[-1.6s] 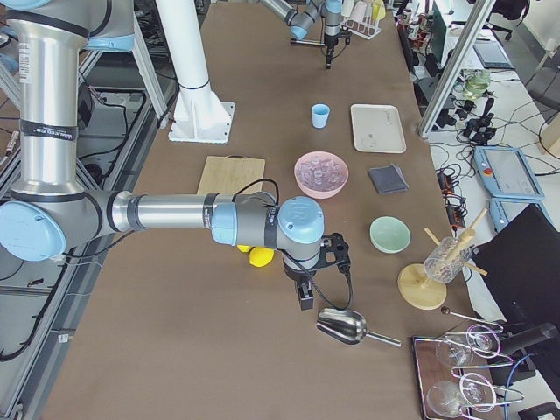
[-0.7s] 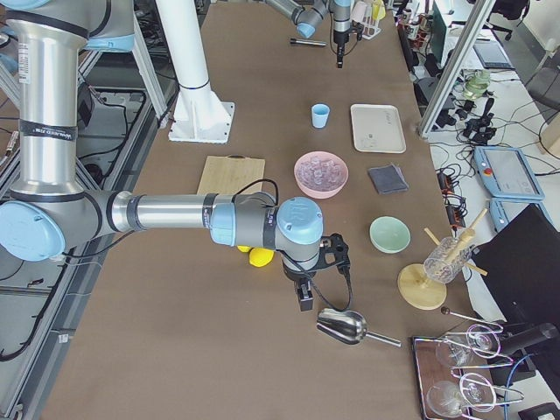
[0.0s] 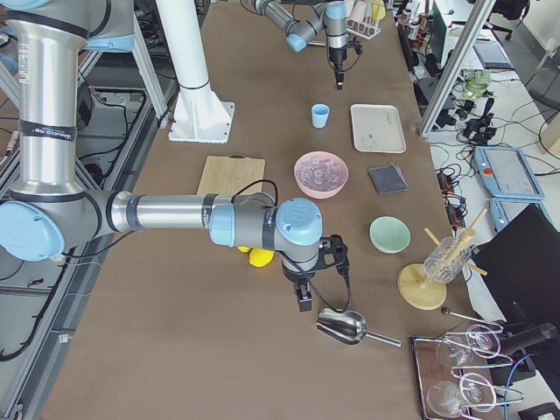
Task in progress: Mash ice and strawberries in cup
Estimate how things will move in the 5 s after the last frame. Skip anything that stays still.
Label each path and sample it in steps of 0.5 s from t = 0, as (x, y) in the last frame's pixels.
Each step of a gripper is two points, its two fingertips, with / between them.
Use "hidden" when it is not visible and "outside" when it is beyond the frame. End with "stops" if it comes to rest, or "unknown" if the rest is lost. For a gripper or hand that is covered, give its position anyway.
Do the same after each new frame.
steel muddler with black tip: (308, 42) hidden hidden hidden hidden hidden (308, 42) (308, 42) (308, 42) (312, 41) (320, 41)
robot's left gripper: (337, 86)/(338, 89) (323, 103)/(324, 106) (319, 105)/(320, 108) (319, 101)/(321, 107) (326, 74)/(329, 82) (332, 41)/(333, 49) (326, 38)/(325, 46) (321, 38)/(320, 46) (317, 40)/(316, 46) (315, 44)/(315, 46) (322, 44)/(322, 46)

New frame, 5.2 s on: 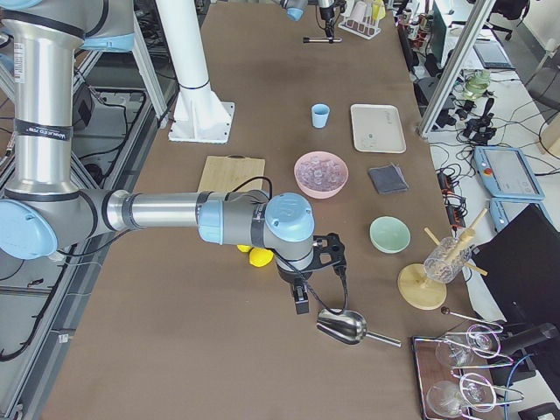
steel muddler with black tip: (322, 40) (334, 45) (346, 49) (346, 60) (343, 72) (340, 84) (337, 91) (335, 94) stops
robot's left gripper: (331, 41)/(330, 43) (357, 25)/(357, 28) (362, 35)/(362, 37) (348, 54)/(347, 56) (352, 53)/(352, 56) (351, 71)/(351, 74) (346, 83)/(345, 86) (345, 84)/(345, 87) (345, 86)/(345, 89) (352, 70)/(351, 73) (347, 81)/(346, 85)
robot's right gripper: (295, 273)/(302, 306) (295, 271)/(302, 305) (297, 273)/(303, 306) (298, 271)/(304, 305) (297, 272)/(303, 306) (288, 276)/(293, 310) (284, 278)/(287, 312) stops

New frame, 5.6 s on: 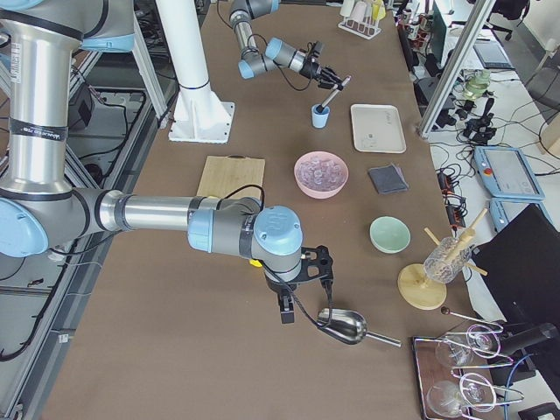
steel muddler with black tip: (333, 94) (353, 72) (349, 62) (333, 59) (316, 53) (310, 40) (306, 37) (303, 36) stops
robot's left gripper: (344, 85)/(343, 88) (363, 67)/(362, 70) (370, 51)/(369, 54) (343, 60)/(343, 62) (324, 55)/(323, 58) (319, 41)/(318, 43) (309, 37)/(308, 40) (309, 36)/(307, 42) (319, 38)/(316, 45) (332, 24)/(330, 30) (335, 3)/(333, 10)

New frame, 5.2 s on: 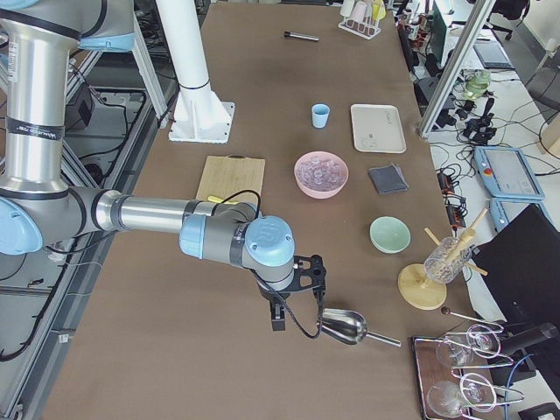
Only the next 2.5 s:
robot's left gripper: outside/(329, 5) outside outside outside outside outside
robot's right gripper: (279, 287)/(280, 321) (273, 292)/(273, 328) (269, 297)/(268, 332) (262, 299)/(261, 334) (259, 300)/(256, 336) (258, 300)/(255, 336)

